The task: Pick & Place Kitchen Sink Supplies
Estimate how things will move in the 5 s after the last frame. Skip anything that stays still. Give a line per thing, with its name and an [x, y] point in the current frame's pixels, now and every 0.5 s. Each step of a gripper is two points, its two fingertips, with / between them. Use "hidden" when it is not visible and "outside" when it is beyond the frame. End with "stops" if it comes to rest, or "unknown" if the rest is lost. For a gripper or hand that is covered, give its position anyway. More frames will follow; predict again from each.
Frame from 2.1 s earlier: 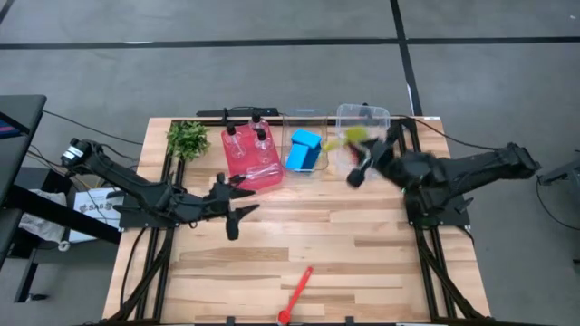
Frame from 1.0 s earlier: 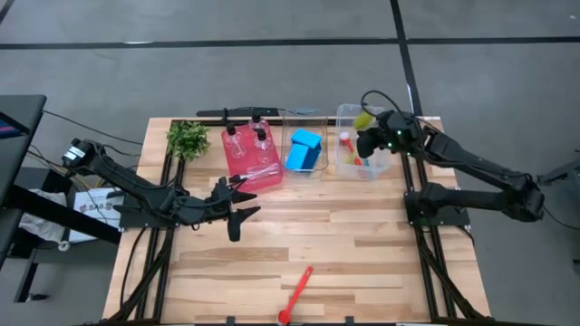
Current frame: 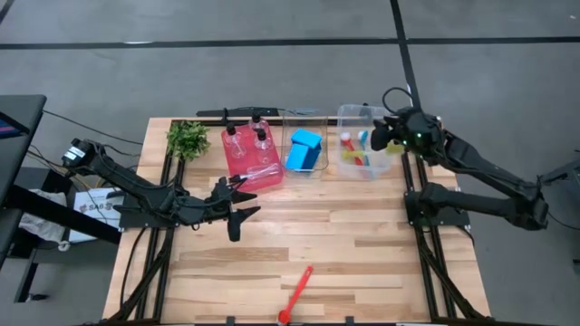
red dish brush: [295, 296] [295, 296] [295, 296] [295, 296] [295, 296] [295, 296] [295, 296] [295, 296] [295, 296] [293, 289] [291, 280]
left gripper: [261, 207]/[257, 196] [261, 207]/[257, 196] [262, 219]/[260, 206] [276, 234]/[275, 222] [290, 242]/[288, 229] [298, 254]/[297, 240] [304, 251]/[300, 238] [308, 272]/[305, 257] [314, 284]/[310, 269] [311, 282]/[311, 268] [307, 277]/[309, 264]
right gripper: [374, 120]/[373, 137] [376, 122]/[377, 138] [361, 135]/[357, 143] [340, 167]/[336, 174] [333, 187]/[328, 195] [334, 196]/[330, 205] [334, 200]/[331, 209] [334, 205]/[331, 214] [336, 216]/[333, 225] stops

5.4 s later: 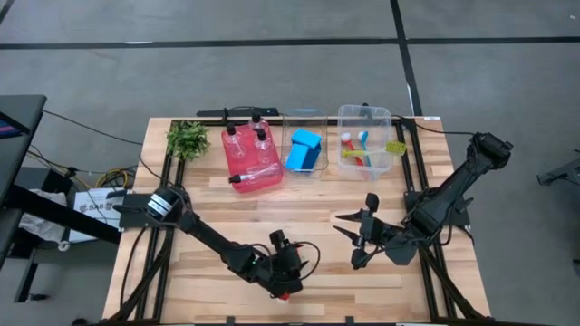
red dish brush: [289, 273] [288, 273] [289, 276] [290, 276] [293, 277] [282, 275] [278, 275] [277, 276] [278, 270] stops
left gripper: [303, 273]/[308, 261] [295, 273]/[300, 257] [292, 278]/[295, 263] [294, 278]/[299, 267] [298, 271]/[304, 262] [292, 273]/[302, 262] [288, 283]/[293, 272] [280, 291]/[279, 280] [279, 286]/[277, 274] [283, 281]/[280, 268] [273, 275]/[271, 260]

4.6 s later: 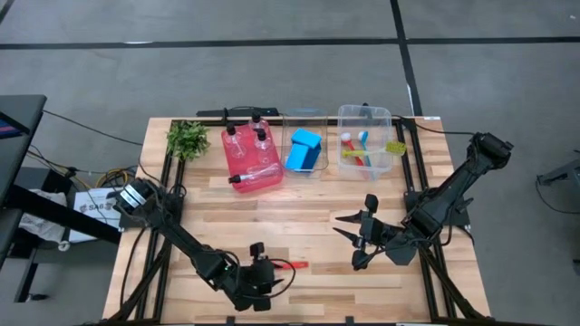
red dish brush: [278, 268] [278, 268] [275, 262] [276, 256] [280, 254] [283, 258] [283, 259] [284, 258] [283, 259] [282, 260] [301, 230]
left gripper: [284, 280]/[281, 267] [271, 274]/[269, 259] [268, 268]/[266, 259] [274, 261]/[272, 256] [282, 258]/[280, 254] [287, 261]/[286, 258] [289, 262]/[287, 259] [290, 261]/[289, 257] [291, 261]/[289, 257] [292, 262]/[290, 257] [282, 256]/[280, 250]
right gripper: [334, 218]/[332, 227] [334, 218]/[332, 227] [334, 218]/[332, 227] [334, 218]/[332, 227] [318, 231]/[316, 240] [298, 254]/[299, 265] [294, 237]/[294, 256] [287, 232]/[290, 250] [286, 241]/[288, 249] [282, 247]/[284, 252] [303, 219]/[304, 223]

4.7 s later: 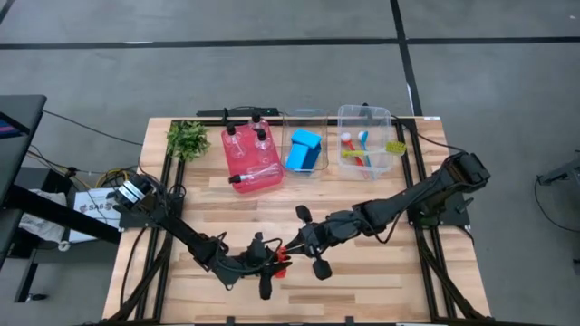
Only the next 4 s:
red dish brush: [281, 261] [314, 210] [346, 160] [363, 136] [356, 147] [350, 149] stops
left gripper: [293, 264]/[291, 256] [275, 252]/[273, 245] [257, 240]/[256, 234] [246, 233]/[246, 227] [241, 228]/[240, 222] [228, 223]/[229, 218] [223, 221]/[225, 216] [225, 206]/[227, 201] [229, 201]/[230, 196]
right gripper: [280, 249]/[282, 254] [318, 199]/[319, 203] [357, 148]/[356, 152] [374, 124]/[372, 127] [371, 129]/[362, 140] [376, 139]/[363, 162] [369, 171]/[365, 198] [364, 191]/[361, 216] [365, 197]/[364, 222]

